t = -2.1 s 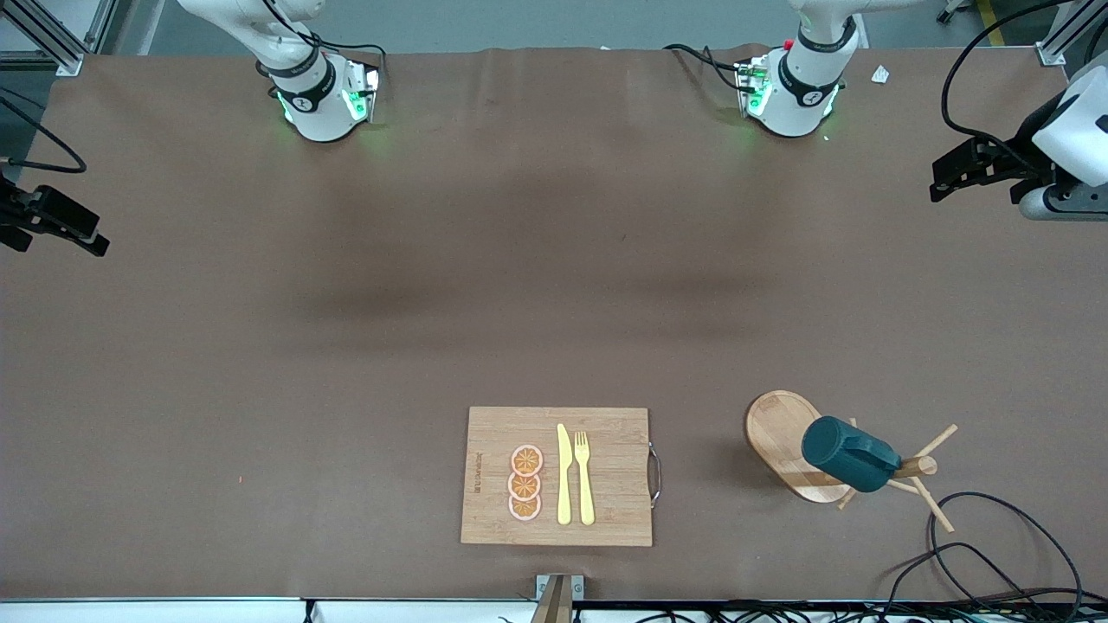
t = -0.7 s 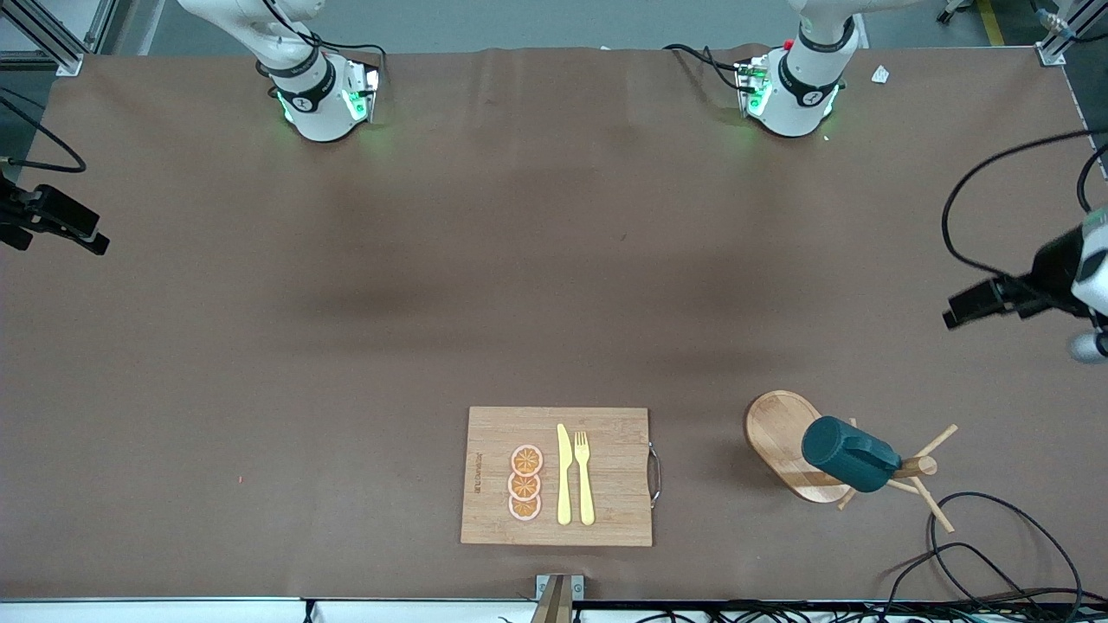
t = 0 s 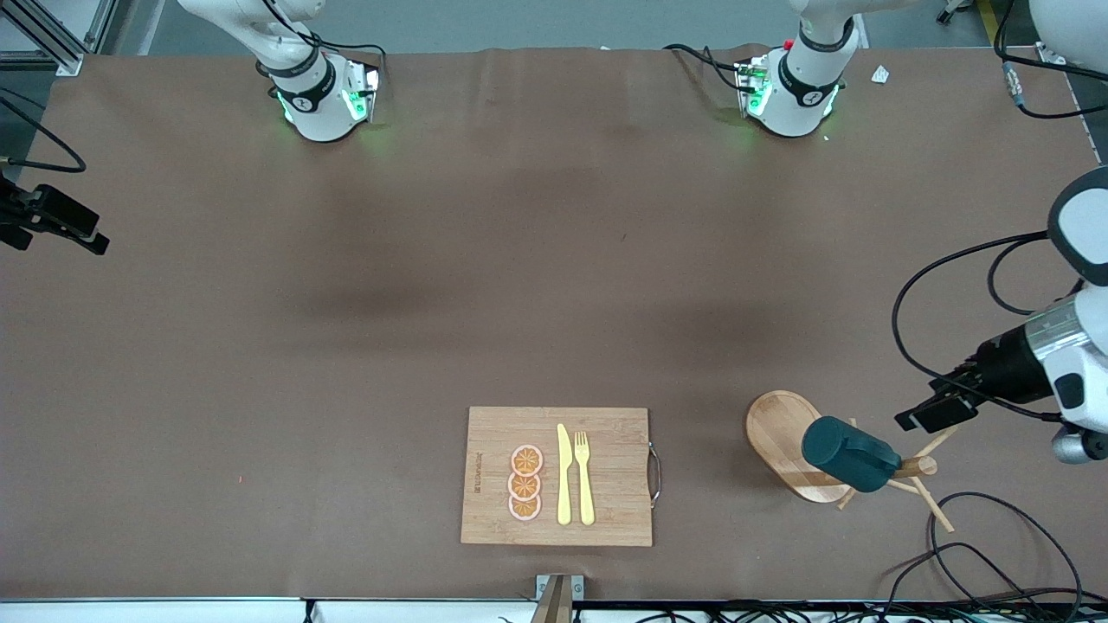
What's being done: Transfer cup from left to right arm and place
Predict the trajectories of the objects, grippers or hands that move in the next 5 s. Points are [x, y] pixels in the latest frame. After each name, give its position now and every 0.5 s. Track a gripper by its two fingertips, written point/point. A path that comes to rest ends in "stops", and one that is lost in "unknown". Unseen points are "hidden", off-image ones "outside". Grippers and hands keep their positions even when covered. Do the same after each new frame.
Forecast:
robot's left gripper: [903, 423]/[934, 391] [875, 449]/[894, 410] [862, 459]/[874, 414] [852, 466]/[864, 422] [845, 466]/[857, 422] [842, 468]/[853, 424] [838, 473]/[842, 427] stops

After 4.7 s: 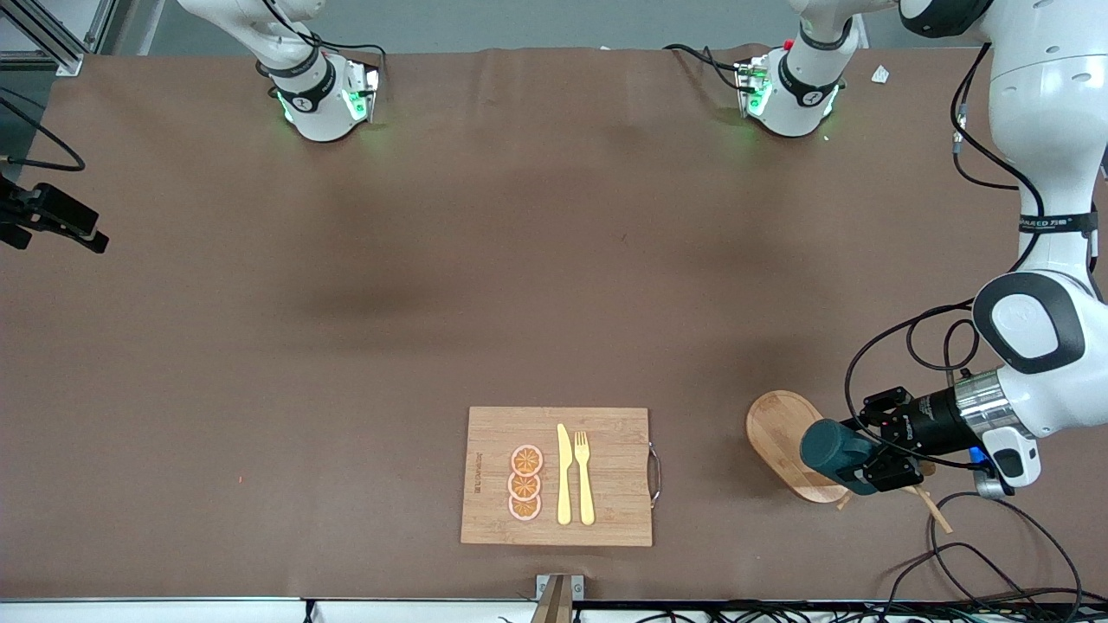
dark teal cup: [847, 455] [850, 456] [845, 440] [799, 422] [700, 400] [614, 375] [554, 335] [532, 316] [522, 301] stops
robot's left gripper: [841, 475]/[840, 432] [844, 477]/[843, 433] [842, 462]/[841, 417] [791, 442]/[798, 397] [682, 415]/[704, 374] [590, 378]/[625, 349] [521, 331]/[561, 311] [495, 313]/[534, 299] [502, 303]/[539, 291] [505, 303]/[545, 291] [492, 278]/[534, 265]

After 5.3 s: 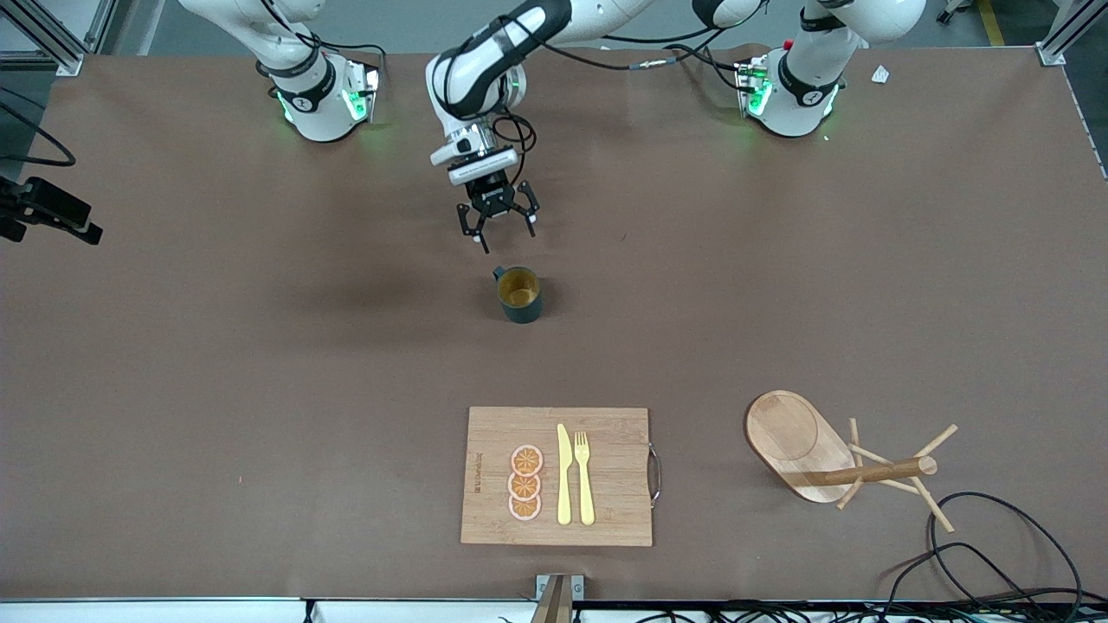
dark teal cup: [519, 294] [519, 294] [519, 294] [519, 294] [519, 294] [519, 294] [519, 294] [503, 307] [431, 342] [337, 384] [293, 382]
robot's left gripper: [490, 251]/[531, 235] [487, 228]/[532, 207] [538, 230]/[591, 201] [652, 298]/[712, 266] [773, 347]/[841, 325] [905, 348]/[968, 340] [925, 278]/[997, 274] [916, 265]/[988, 262] [900, 255]/[973, 254] [931, 229]/[1006, 227] [931, 210]/[1004, 207]
robot's right gripper: [25, 234]/[96, 237] [73, 237]/[139, 237] [196, 261]/[254, 264] [351, 266]/[402, 277] [483, 273]/[525, 297] [523, 294]/[559, 318] [533, 299]/[550, 310] [528, 313]/[530, 314] [448, 358]/[450, 359] [347, 391]/[349, 392] [288, 386]/[290, 387]

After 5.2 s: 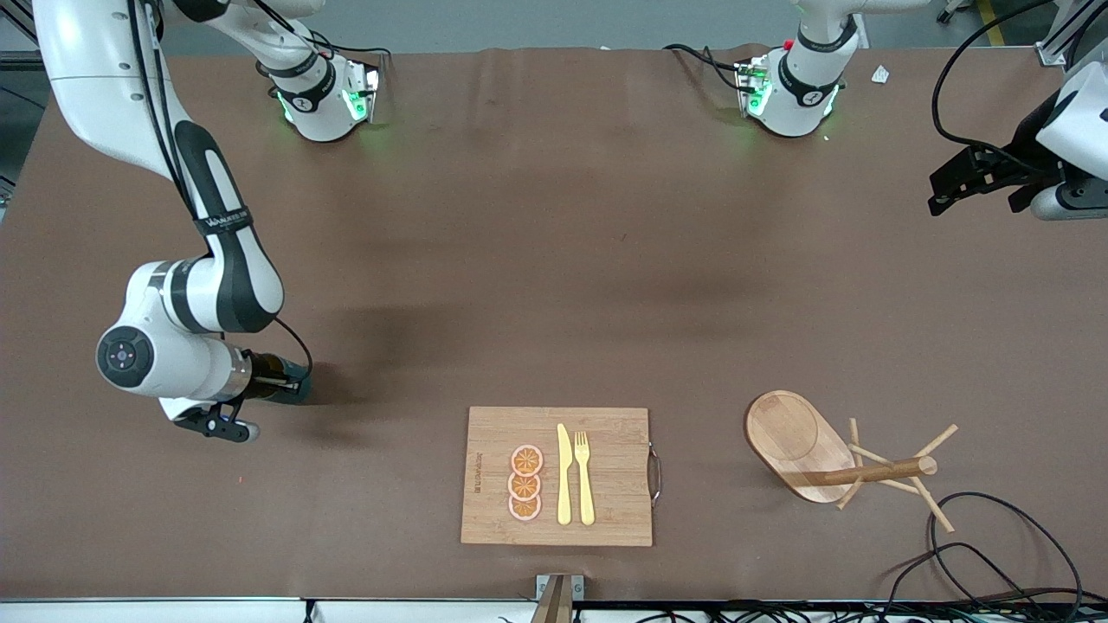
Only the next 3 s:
robot's right gripper: [289, 381]/[291, 382] [287, 367]/[289, 368] [265, 369]/[285, 374] [174, 353]/[226, 366] [72, 302]/[138, 309] [21, 245]/[91, 253] [33, 234]/[102, 241]

